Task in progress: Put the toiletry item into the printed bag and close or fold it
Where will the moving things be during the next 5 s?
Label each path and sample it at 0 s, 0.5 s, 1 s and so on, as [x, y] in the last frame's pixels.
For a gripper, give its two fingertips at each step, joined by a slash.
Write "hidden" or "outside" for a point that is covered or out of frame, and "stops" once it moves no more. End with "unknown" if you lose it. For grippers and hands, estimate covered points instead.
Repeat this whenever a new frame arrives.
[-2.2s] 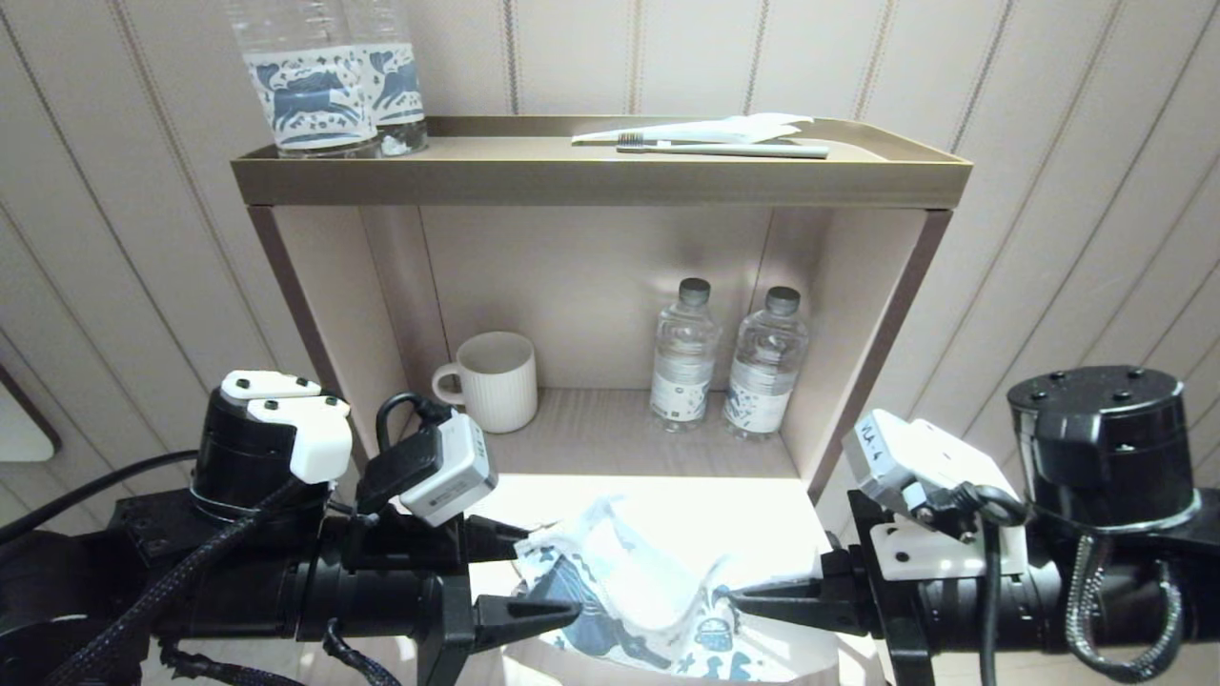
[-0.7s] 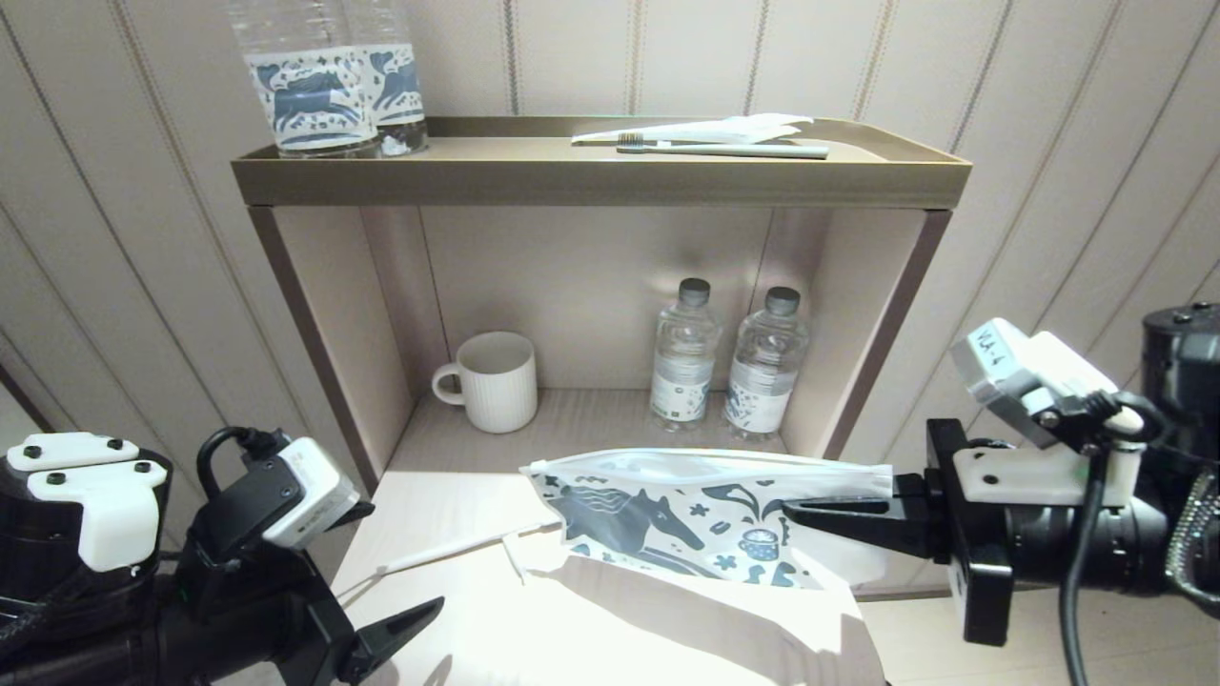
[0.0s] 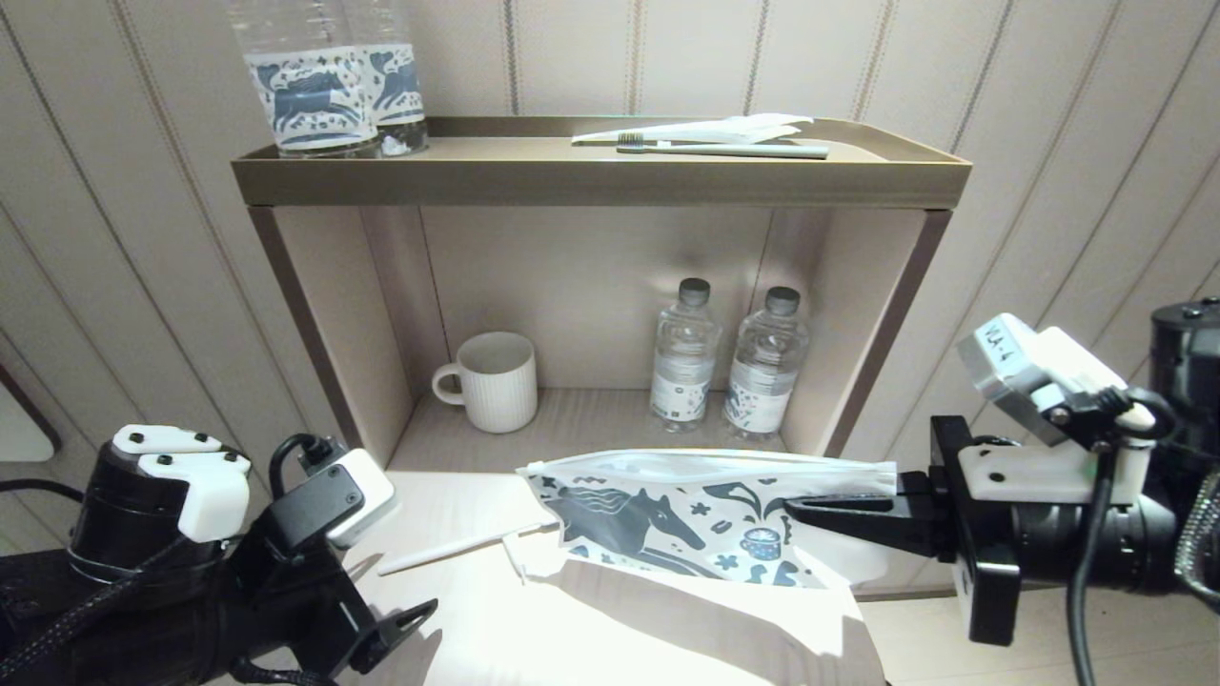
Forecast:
blue and white printed bag: [711, 518] [711, 517] [710, 518] [709, 520] [707, 524] [707, 526] [707, 526] [707, 528] [707, 531] [692, 484] [682, 442]
white toothbrush: [471, 547] [471, 547] [471, 547] [471, 547] [471, 547] [471, 547] [471, 547] [469, 506] [482, 431] [536, 363] [592, 360]
robot's left gripper: [368, 512]/[437, 608] [382, 502]/[449, 588] [389, 506]/[452, 586] [387, 516]/[448, 597] [390, 527]/[449, 607] [401, 522]/[457, 595] [416, 548]/[442, 585] [422, 547]/[424, 549] [427, 475]/[428, 477] [486, 398]/[487, 401] [538, 400]/[539, 403]
robot's right gripper: [788, 505]/[788, 500] [789, 504]/[789, 499] [788, 505]/[789, 500] [786, 507]/[787, 502] [784, 510]/[785, 506] [784, 513]/[784, 509] [782, 513]/[782, 509] [781, 513]/[782, 509] [783, 530]/[783, 525] [756, 459]/[758, 455] [735, 438]/[737, 434]

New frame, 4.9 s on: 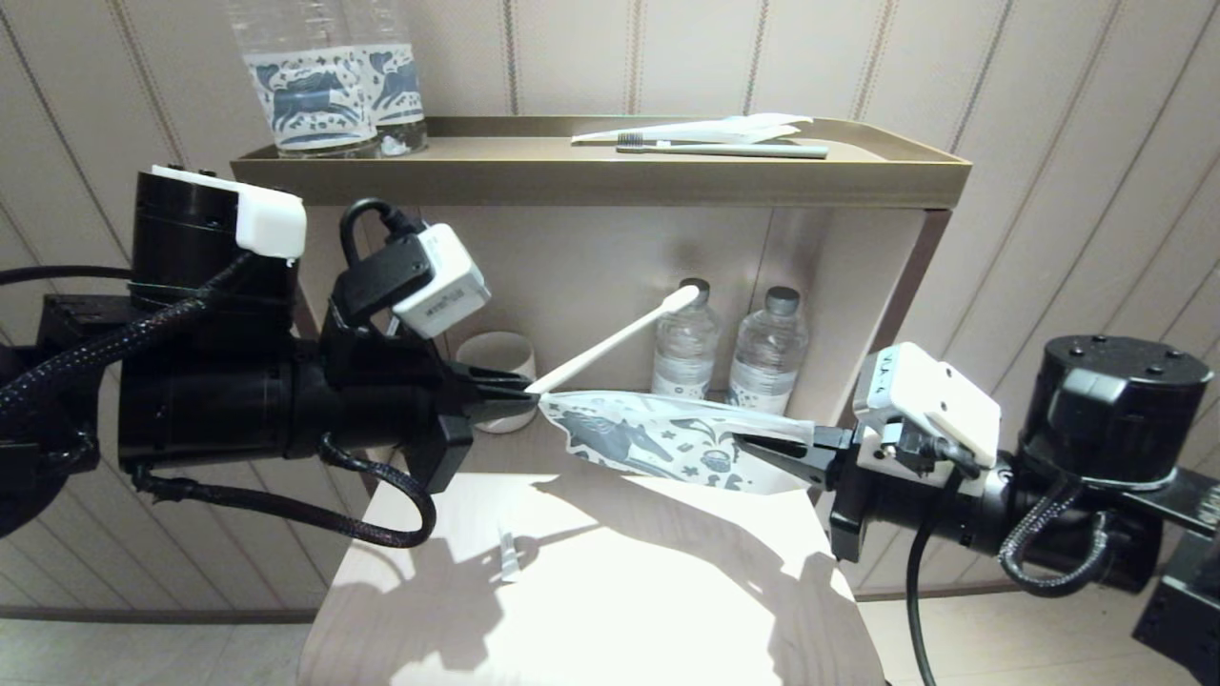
blue and white printed bag: [682, 440] [675, 456] [669, 467] [667, 469] [667, 471] [667, 475] [667, 475] [665, 476] [664, 478] [666, 478] [677, 500]
white toothbrush: [595, 353] [572, 405] [545, 424] [534, 431] [536, 449] [538, 462] [533, 468] [520, 475] [508, 483] [508, 476] [495, 440]
robot's left gripper: [535, 392]/[536, 395] [508, 448]/[509, 451] [470, 439]/[471, 442] [463, 447]/[464, 450] [468, 456]/[468, 459] [471, 490]/[471, 493] [448, 471]/[449, 475] [404, 502]/[405, 506] [424, 496]/[424, 499] [442, 494]/[443, 498] [426, 440]/[426, 444]
robot's right gripper: [736, 437]/[738, 433] [730, 451]/[732, 447] [726, 461]/[728, 457] [725, 464]/[727, 460] [717, 457]/[719, 453] [716, 462]/[718, 458] [716, 463]/[717, 459] [715, 465]/[716, 461] [716, 466]/[718, 462] [718, 467]/[719, 463] [734, 494]/[735, 489]

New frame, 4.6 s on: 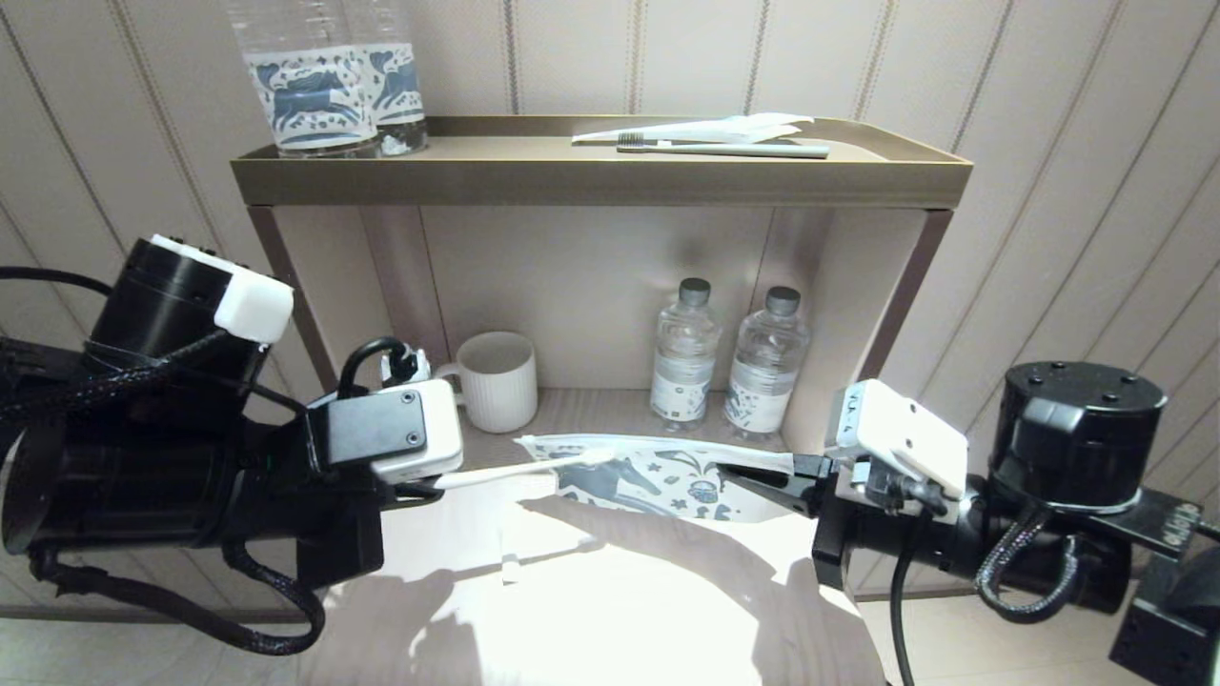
blue and white printed bag: [667, 478] [680, 505] [682, 499] [700, 487] [704, 505] [705, 517] [707, 521] [710, 517] stops
white toothbrush: [509, 473] [491, 432] [488, 463] [490, 456] [511, 460] [518, 472] [525, 486] [542, 501] [559, 516] [559, 511] [560, 505]
robot's left gripper: [440, 483]/[440, 486] [422, 439]/[423, 442] [420, 472]/[420, 475] [422, 464]/[422, 468] [453, 466]/[454, 469] [457, 472]/[458, 475] [439, 499]/[439, 503] [460, 523]/[461, 527] [491, 518]/[491, 521] [492, 510]/[492, 513] [492, 507]/[492, 511]
robot's right gripper: [720, 468]/[722, 464] [737, 496]/[738, 492] [743, 490]/[745, 485] [753, 483]/[755, 479] [757, 516]/[758, 511] [748, 559]/[749, 554] [750, 557]/[750, 552] stops

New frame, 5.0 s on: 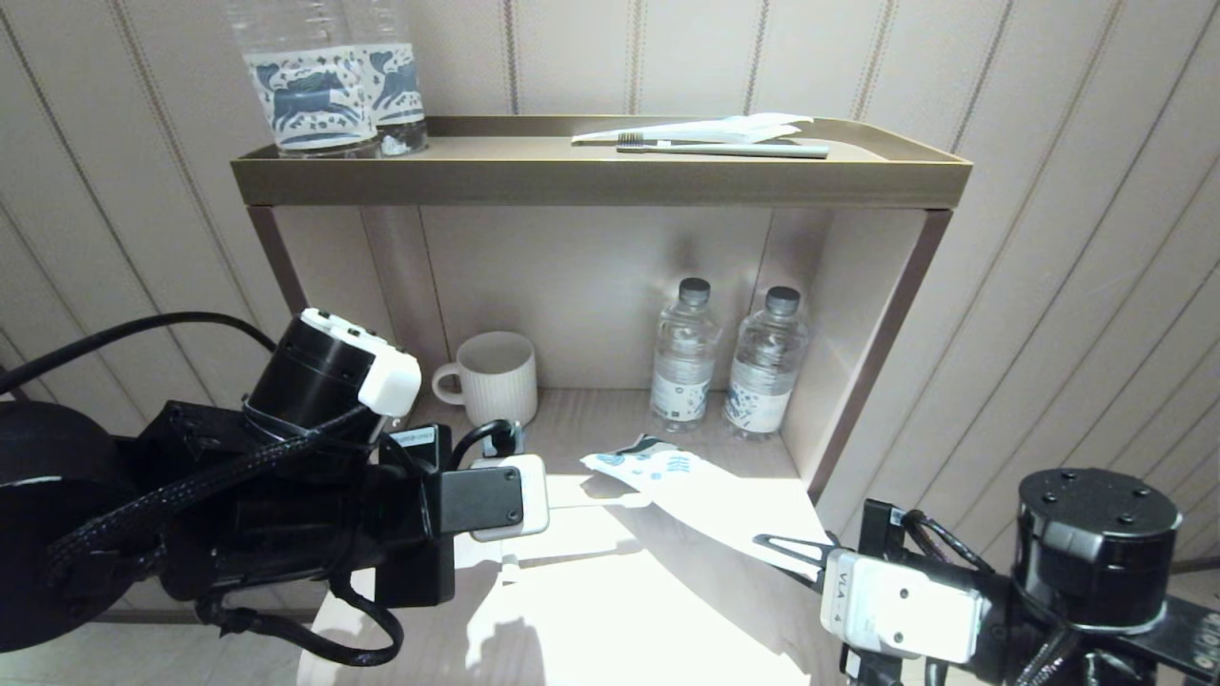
blue and white printed bag: [715, 509] [714, 509] [713, 510] [713, 511] [714, 512] [714, 512] [709, 506] [697, 494] [686, 482] [686, 477] [679, 488]
white toothbrush: [560, 505] [558, 507] [556, 509] [555, 511] [558, 510] [561, 509] [546, 493] [515, 464] [485, 435] [485, 455] [550, 465]
robot's left gripper: [492, 507]/[492, 511] [489, 509]/[489, 512] [489, 510]/[489, 514] [489, 510]/[489, 514] [485, 508]/[485, 511] [486, 508]/[487, 512] [499, 504]/[499, 507] [470, 448]/[471, 451] [438, 455]/[439, 457] [439, 502]/[441, 504] [517, 508]/[518, 510]
robot's right gripper: [755, 549]/[756, 545] [754, 552]/[755, 547] [754, 553]/[755, 548] [753, 555]/[754, 550] [754, 557]/[754, 552] [754, 558]/[755, 553] [754, 559]/[754, 555] [743, 534]/[744, 530] [738, 481]/[740, 476] [755, 470]/[756, 466] [753, 467]/[756, 463]

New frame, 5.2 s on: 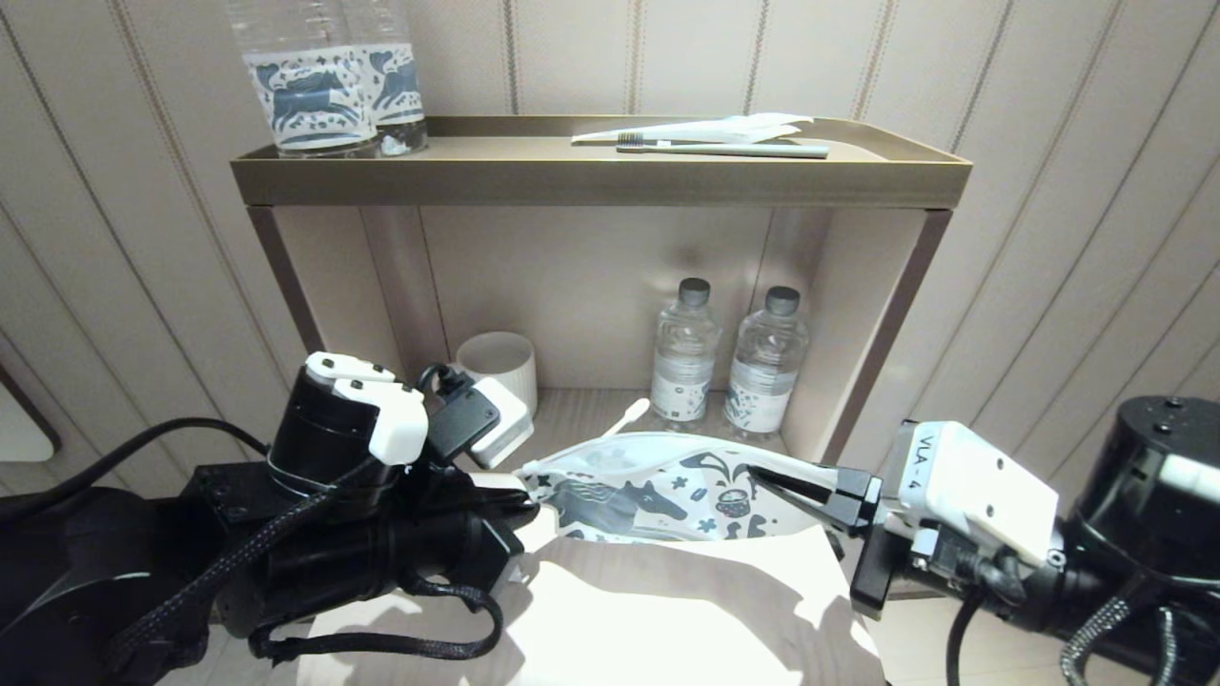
white toothbrush: [574, 463] [599, 459] [610, 456] [576, 450] [543, 440] [509, 424] [521, 456] [537, 484] [551, 494] [565, 504] [592, 514]
robot's left gripper: [533, 506]/[535, 508] [551, 487]/[554, 489] [592, 498]/[594, 500] [564, 507]/[566, 509] [482, 468]/[484, 470] [452, 460]/[454, 462] [459, 490]/[461, 494] [465, 512]/[466, 516] [467, 529]/[467, 532] [491, 555]/[492, 558] [524, 573]/[524, 577]
robot's right gripper: [750, 472]/[752, 467] [744, 485]/[746, 480] [722, 499]/[723, 494] [724, 499]/[726, 495] [724, 501]/[726, 496] [723, 510]/[724, 505] [720, 518]/[721, 513] [719, 523]/[721, 518] [720, 525]/[722, 521] [720, 530]/[722, 525] [719, 547]/[720, 543]

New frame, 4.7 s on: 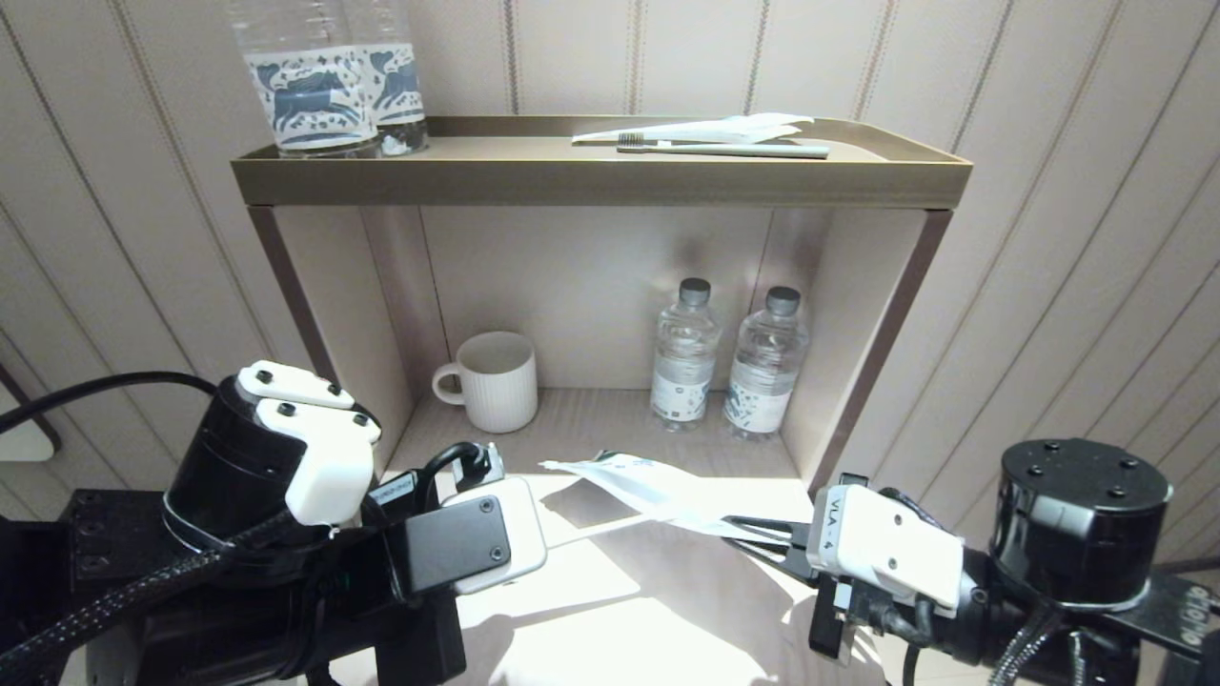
blue and white printed bag: [675, 501] [681, 507] [686, 513] [678, 503] [664, 474] [660, 483] [655, 476] [649, 475] [647, 461] [650, 453] [652, 452]
white toothbrush: [570, 507] [602, 517] [635, 528] [628, 505] [620, 493] [621, 501] [621, 503] [616, 498] [607, 476] [602, 462] [601, 461]
robot's left gripper: [507, 556]/[508, 560] [533, 577]/[534, 581] [600, 552]/[601, 556] [594, 524]/[594, 527] [573, 506]/[574, 509] [571, 515]/[572, 518] [570, 520]/[572, 524] [569, 519]/[571, 522] [548, 496]/[550, 499] stops
robot's right gripper: [720, 533]/[721, 528] [715, 562]/[716, 557] [706, 572]/[707, 567] [702, 558]/[703, 553] [694, 531]/[695, 526] [695, 552]/[696, 547] [687, 536]/[688, 532] [682, 536]/[684, 533] [680, 514]/[682, 511] [677, 491]/[680, 489] [675, 485]/[678, 484]

